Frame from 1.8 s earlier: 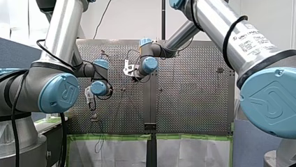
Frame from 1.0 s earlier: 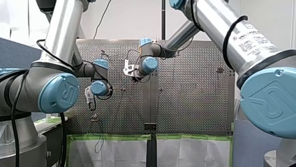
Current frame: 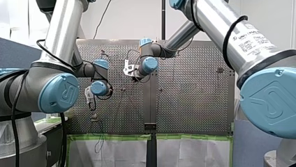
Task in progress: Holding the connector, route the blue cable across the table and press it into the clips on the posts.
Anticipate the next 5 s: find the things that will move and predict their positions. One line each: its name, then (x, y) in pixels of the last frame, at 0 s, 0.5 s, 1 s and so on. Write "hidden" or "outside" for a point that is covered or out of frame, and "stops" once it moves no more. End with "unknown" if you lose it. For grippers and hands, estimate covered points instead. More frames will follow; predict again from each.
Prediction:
robot's left gripper: (110, 90) (110, 90) (110, 90) (110, 90) (111, 93) (111, 95) (111, 94) (114, 85) (110, 90) (114, 89) (114, 90)
robot's right gripper: (134, 79) (134, 79) (134, 79) (134, 96) (135, 103) (135, 103) (139, 96) (138, 77) (136, 82) (138, 85) (140, 89)

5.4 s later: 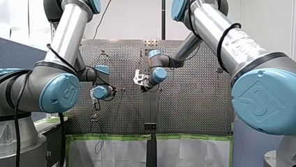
robot's left gripper: (114, 90) (115, 87) (113, 91) (113, 93) (112, 89) (113, 92) (121, 89) (127, 87) (128, 90) (130, 89) (133, 88)
robot's right gripper: (143, 89) (145, 86) (148, 85) stops

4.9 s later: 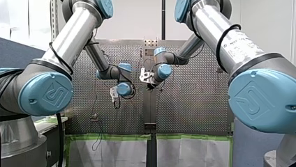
blue cable with connector: (105, 98) (105, 98) (105, 98) (105, 97) (105, 97) (106, 94) (106, 90) (106, 87) (106, 84) (107, 83) (108, 82)
robot's left gripper: (132, 89) (133, 86) (133, 86) (134, 86) (134, 78) (134, 67) (133, 54) (132, 52) (129, 51) (131, 51) (133, 55)
robot's right gripper: (149, 87) (149, 87) (150, 87) (151, 79) (153, 72) (155, 62) (154, 57) (154, 54) (154, 51) (156, 51) (159, 51)

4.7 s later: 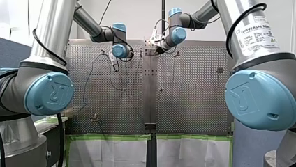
robot's left gripper: (132, 52) (132, 54) (131, 54) (131, 55) (131, 57) (133, 59) (135, 54) (141, 50) (147, 45) (149, 50) (151, 51)
robot's right gripper: (157, 51) (161, 52) (163, 54) (163, 56) (163, 56) (163, 56) (164, 57) stops

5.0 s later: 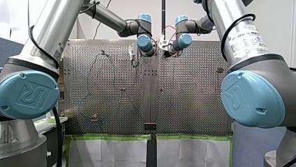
robot's left gripper: (151, 51) (150, 50) (150, 53) (152, 52) (153, 54) (153, 54) (151, 56) (150, 64) (149, 72) (149, 81) (152, 87)
robot's right gripper: (165, 55) (165, 54) (164, 54) (163, 54) (164, 54) (164, 54) (164, 55) (165, 61) (165, 70) (168, 81) (169, 85)

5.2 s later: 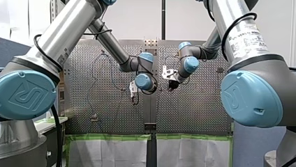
robot's left gripper: (154, 87) (155, 89) (156, 90) (156, 91) (154, 92) (153, 92) (153, 91) (154, 94) (156, 91) (158, 86) (165, 89)
robot's right gripper: (170, 88) (174, 89) (174, 88) (175, 90) (175, 88) (178, 90) (182, 87) (182, 88) (184, 92) stops

